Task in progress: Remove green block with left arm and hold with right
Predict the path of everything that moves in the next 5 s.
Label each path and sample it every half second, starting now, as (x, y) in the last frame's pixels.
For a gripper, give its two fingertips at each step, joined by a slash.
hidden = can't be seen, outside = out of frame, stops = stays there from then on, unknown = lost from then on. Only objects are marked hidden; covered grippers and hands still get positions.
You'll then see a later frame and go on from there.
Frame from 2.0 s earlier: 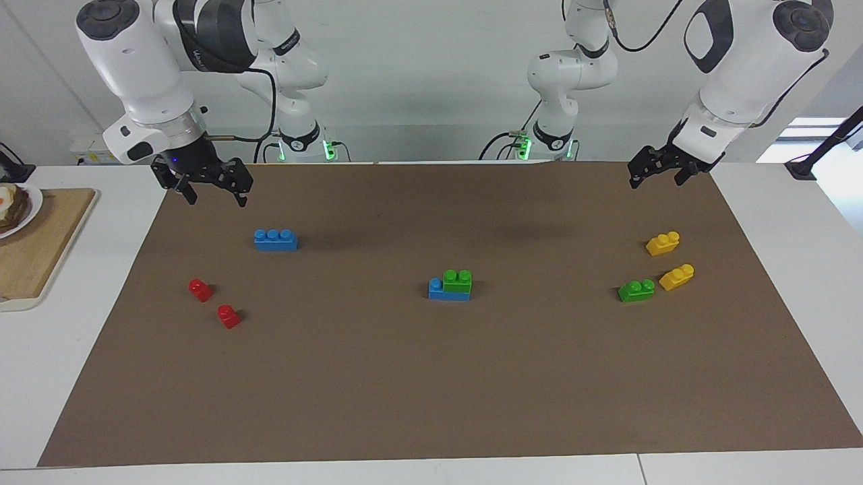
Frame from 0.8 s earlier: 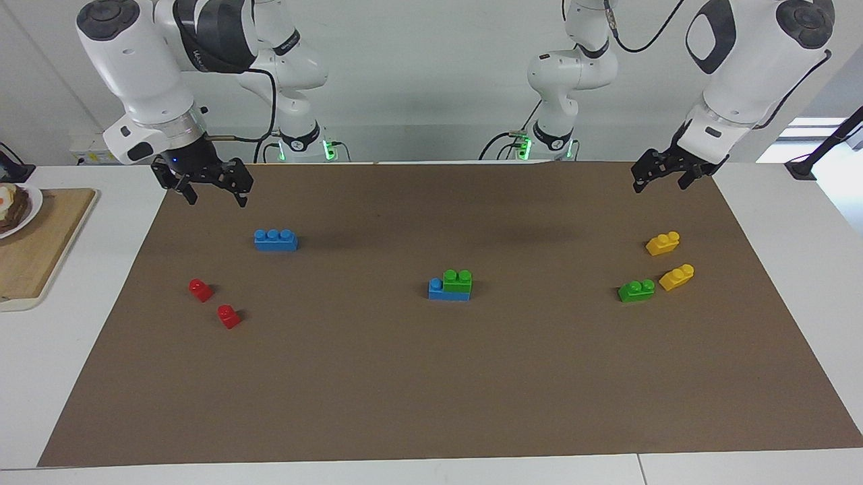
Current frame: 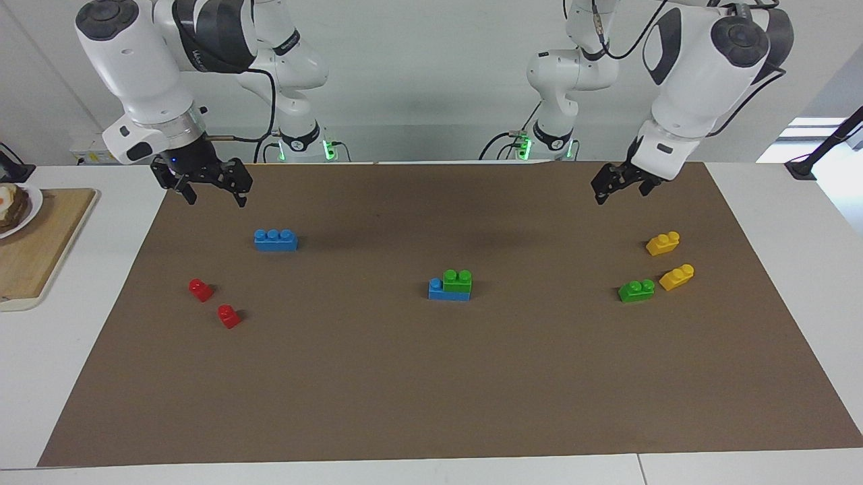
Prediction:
robot's left gripper: (601, 201)/(641, 193) (558, 237)/(591, 216) (530, 268)/(547, 236) (500, 274)/(505, 238) (466, 277)/(467, 242) (470, 292)/(462, 258) (468, 298)/(460, 264) stops
robot's right gripper: (195, 201)/(242, 203) (199, 202)/(237, 216) (265, 208)/(277, 237) (317, 225)/(319, 258) (354, 239)/(353, 273) (379, 247)/(377, 280) (394, 255)/(392, 287) (412, 263)/(411, 294) (423, 263)/(422, 294) (429, 271)/(428, 302) (430, 277)/(429, 309)

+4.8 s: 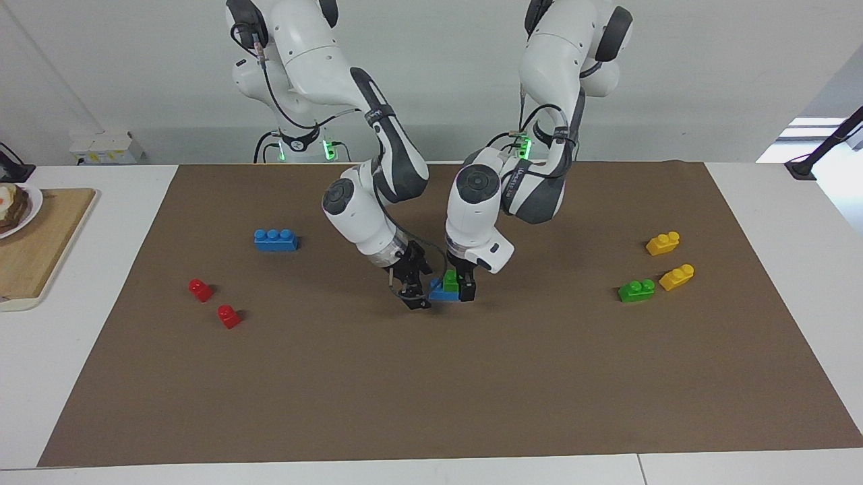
green block: (457, 280) (457, 280) (457, 280) (457, 283) (457, 286) (458, 285) (459, 283) (469, 275) (514, 254) (553, 236) (602, 217)
long blue block: (449, 290) (449, 290) (449, 290) (450, 292) (451, 294) (452, 294) (452, 294) (452, 294) (448, 297) (421, 308) (349, 318)
robot's left gripper: (463, 298)/(457, 265) (463, 298)/(456, 265) (463, 298)/(457, 265) (463, 298)/(456, 265) (463, 299)/(456, 266) (463, 297)/(457, 273) (464, 293)/(460, 280) (474, 286)/(471, 273) (519, 267)/(519, 253) (552, 246)/(558, 234) (602, 226)/(613, 220)
robot's right gripper: (429, 275)/(428, 307) (436, 278)/(435, 309) (438, 279)/(437, 308) (439, 287)/(438, 306) (440, 292)/(439, 303) (440, 292)/(440, 303) (441, 292)/(440, 303) (441, 292)/(440, 303) (440, 293)/(439, 305) (414, 306)/(413, 319) (335, 315)/(332, 329)

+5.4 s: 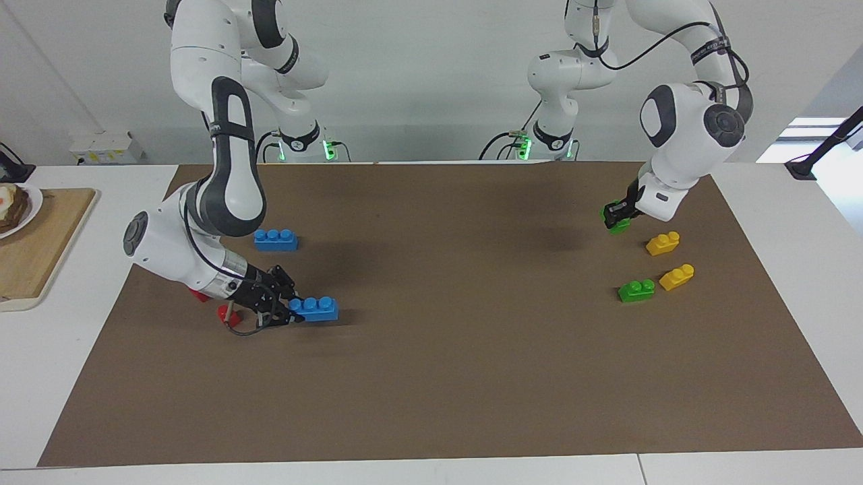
green block: (616, 220) (618, 230) (620, 237) (618, 244) stops
long blue block: (314, 310) (309, 291) (291, 286) stops
robot's left gripper: (609, 226)/(620, 223) (610, 235)/(621, 232) (612, 243)/(624, 241) (612, 250)/(623, 249) (610, 252)/(621, 250) (607, 252)/(621, 250) (603, 252)/(635, 248) (621, 242)/(655, 238) (638, 219)/(674, 215) (647, 211)/(685, 208) (648, 208)/(687, 205)
robot's right gripper: (304, 306)/(302, 319) (300, 287)/(298, 299) (281, 284)/(279, 295) (279, 282)/(277, 293) (278, 277)/(275, 297) (268, 267)/(261, 297) (232, 261)/(234, 292) (215, 243)/(245, 259) (192, 223)/(236, 227) (190, 200)/(237, 199) (193, 197)/(240, 195)

